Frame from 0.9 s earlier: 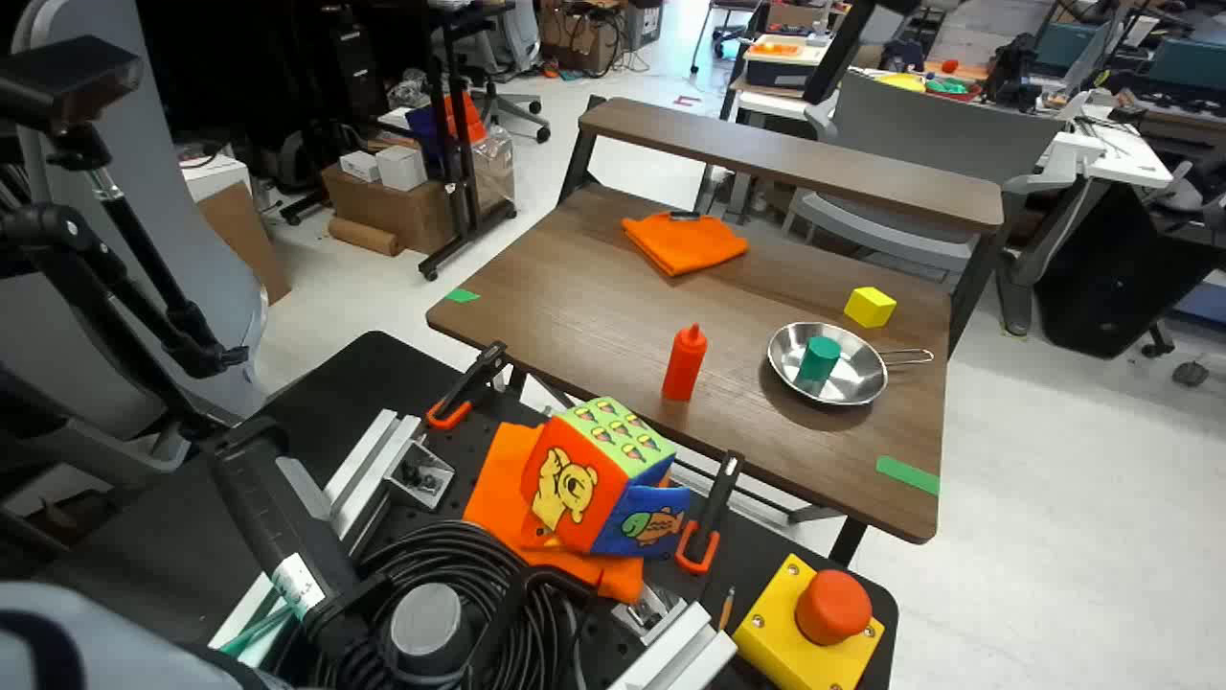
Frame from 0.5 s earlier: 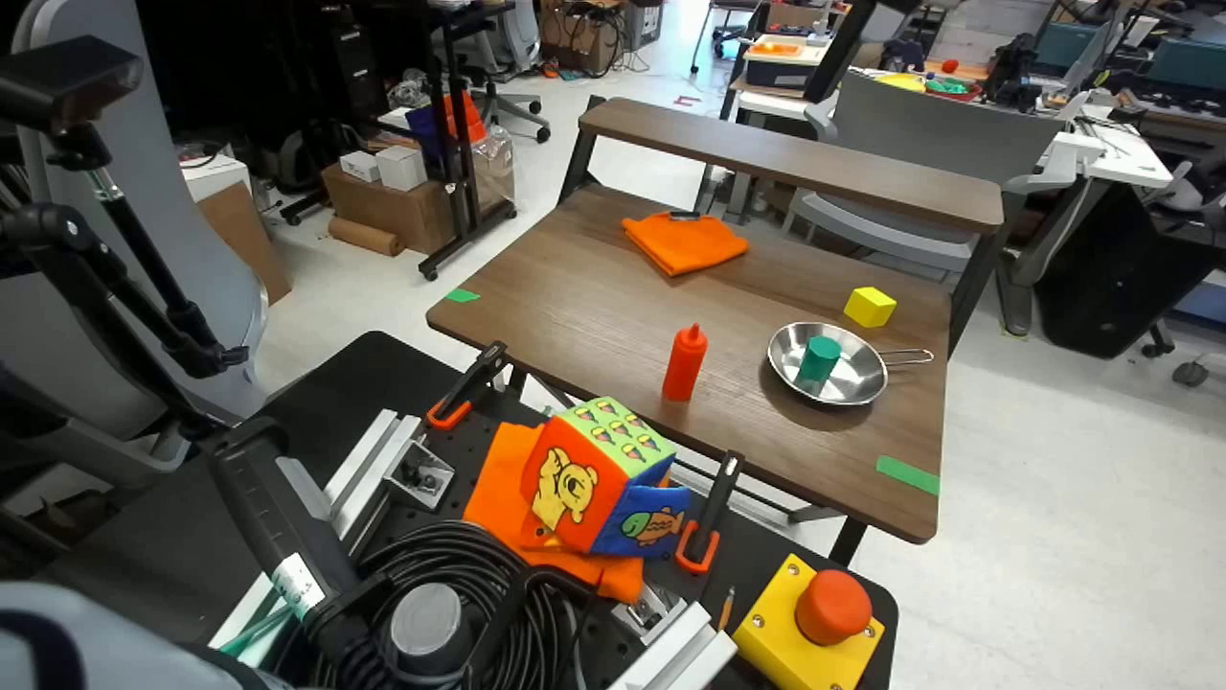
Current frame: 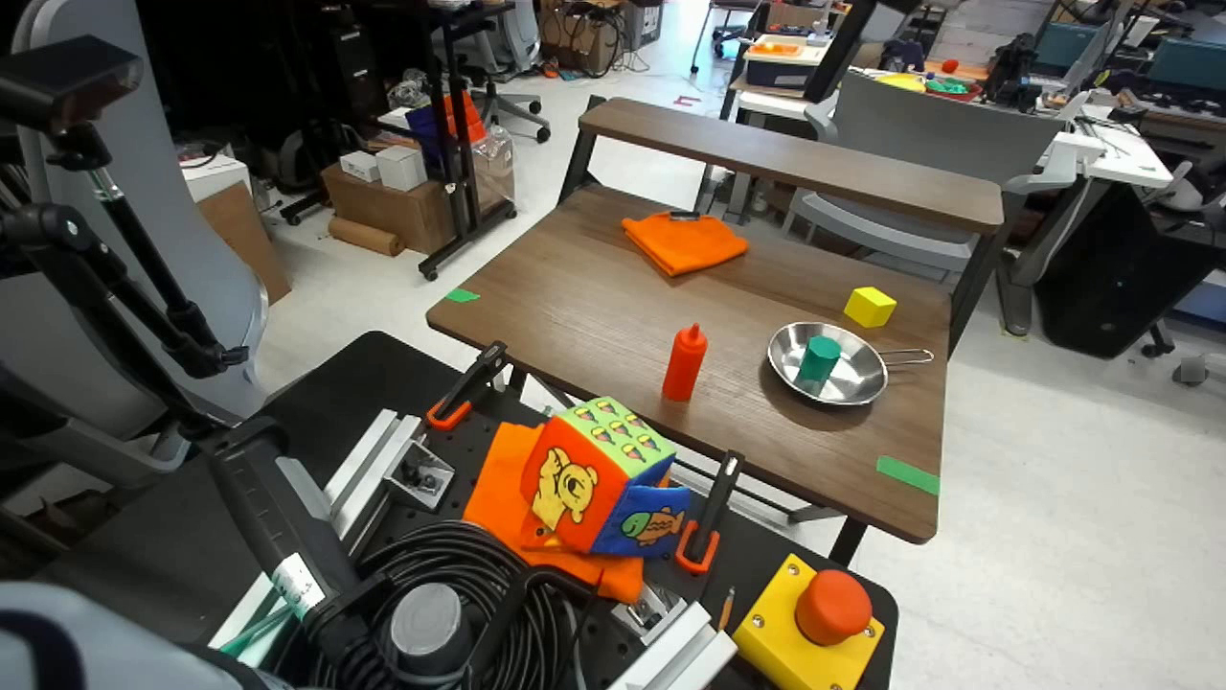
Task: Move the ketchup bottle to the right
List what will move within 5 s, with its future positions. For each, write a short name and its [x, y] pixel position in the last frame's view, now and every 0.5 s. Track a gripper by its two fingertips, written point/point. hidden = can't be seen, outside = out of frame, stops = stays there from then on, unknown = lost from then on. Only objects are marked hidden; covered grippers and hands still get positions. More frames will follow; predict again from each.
red ketchup bottle: [684, 364] [684, 364] [684, 364] [684, 364] [684, 364] [684, 364] [684, 364] [684, 364] [685, 365] [710, 347] [751, 314]
gripper: [817, 97]/[657, 13] [810, 97]/[654, 17] [780, 150]/[664, 101] [773, 245]/[679, 209] [771, 291]/[684, 267] [736, 313]/[664, 292] [719, 330]/[654, 307] [715, 351]/[649, 326] [710, 365]/[661, 345] [698, 369]/[672, 357] [755, 325]/[733, 305]

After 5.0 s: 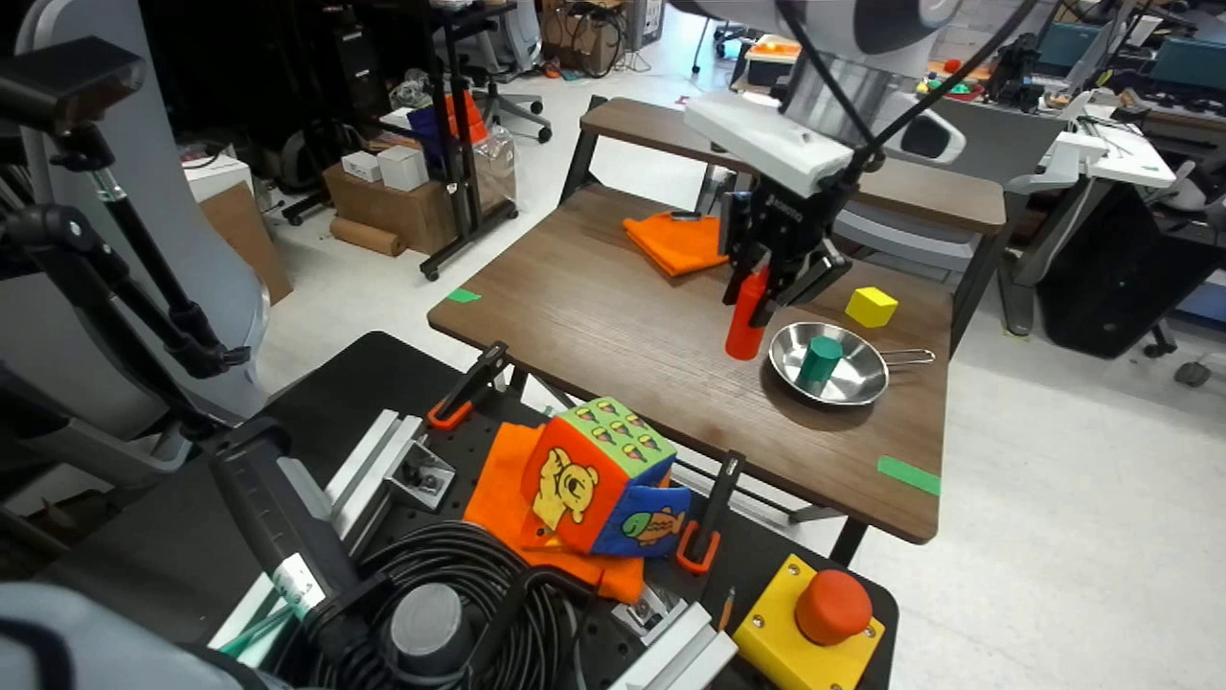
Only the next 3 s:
red ketchup bottle: [751, 314] [882, 317] [927, 380] [923, 402] [919, 405] stops
gripper: [755, 325]/[733, 305] [886, 328]/[866, 300] [926, 390]/[913, 364] [921, 417]/[912, 395] [914, 411]/[907, 390] [908, 405]/[900, 381] [912, 392]/[890, 340]

